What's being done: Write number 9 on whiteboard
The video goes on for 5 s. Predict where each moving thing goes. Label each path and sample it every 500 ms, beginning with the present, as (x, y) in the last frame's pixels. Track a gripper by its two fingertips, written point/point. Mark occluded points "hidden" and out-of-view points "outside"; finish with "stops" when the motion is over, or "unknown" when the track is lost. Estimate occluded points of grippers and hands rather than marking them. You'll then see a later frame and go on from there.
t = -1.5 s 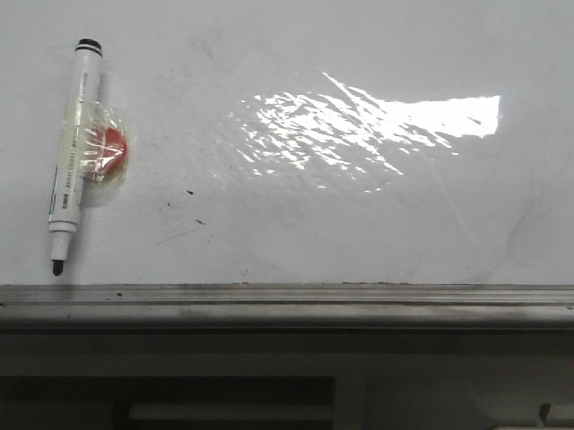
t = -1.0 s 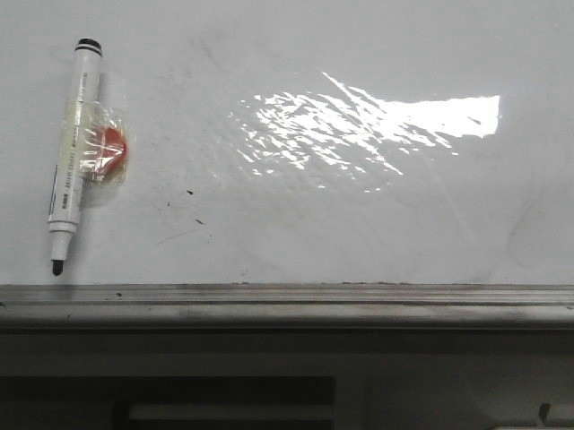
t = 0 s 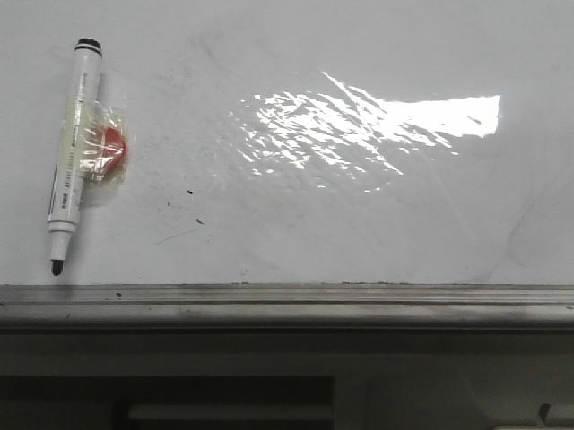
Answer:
white marker with taped red magnet: (80, 150) (80, 150) (80, 150) (80, 150) (104, 118) (170, 82) (161, 115) (151, 136) (300, 83) (378, 41) (456, 0)
left gripper: outside outside outside (113, 202)/(88, 206) (117, 182)/(97, 182) (147, 188)/(145, 152) (133, 221)/(133, 186) (120, 236)/(121, 197) outside outside outside
right gripper: outside outside outside outside outside (427, 52)/(462, 49) (76, 103)/(148, 76) (92, 118)/(139, 100) outside outside outside

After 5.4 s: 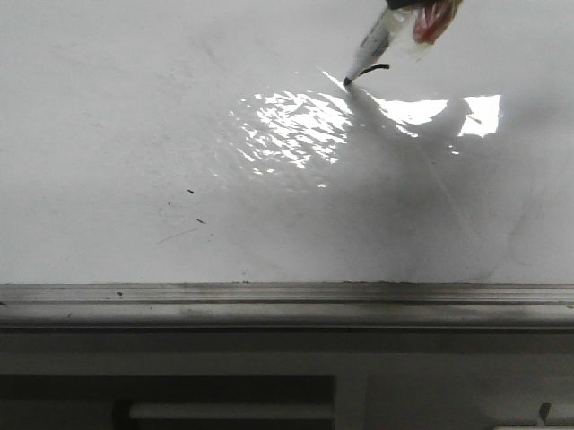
white marker with taped red magnet: (413, 4) (435, 15) (456, 39) (373, 47) (290, 56) (218, 57) (211, 67) (215, 83) (223, 86) (234, 52) (234, 64)
left gripper: outside outside outside outside outside (138, 121)/(165, 85) (218, 211)/(200, 152) (219, 229)/(206, 173) (227, 227)/(224, 185) (248, 150)/(230, 136) (268, 121)/(237, 124)
right gripper: (389, 0)/(409, 0) (412, 5)/(432, 0) (425, 25)/(448, 13) (330, 31)/(362, 20) (235, 37)/(276, 27) (151, 36)/(201, 26) (140, 40)/(192, 32) (138, 52)/(192, 43) outside outside outside

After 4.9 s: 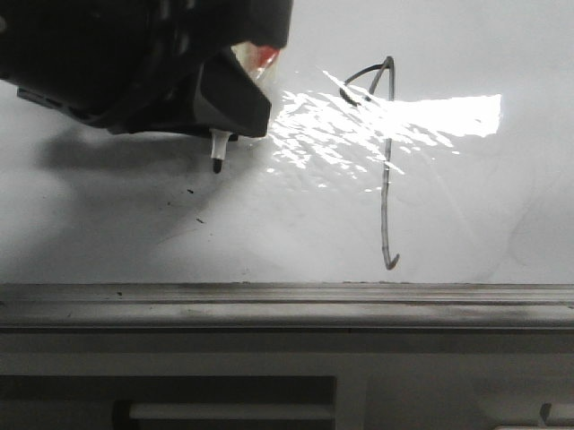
white marker with taped red magnet: (235, 64) (232, 64) (241, 77) (245, 83) stops
left gripper: (268, 121)/(237, 124) (265, 122)/(236, 125) (290, 118)/(241, 130) (242, 23)/(132, 53) outside outside outside outside outside outside outside

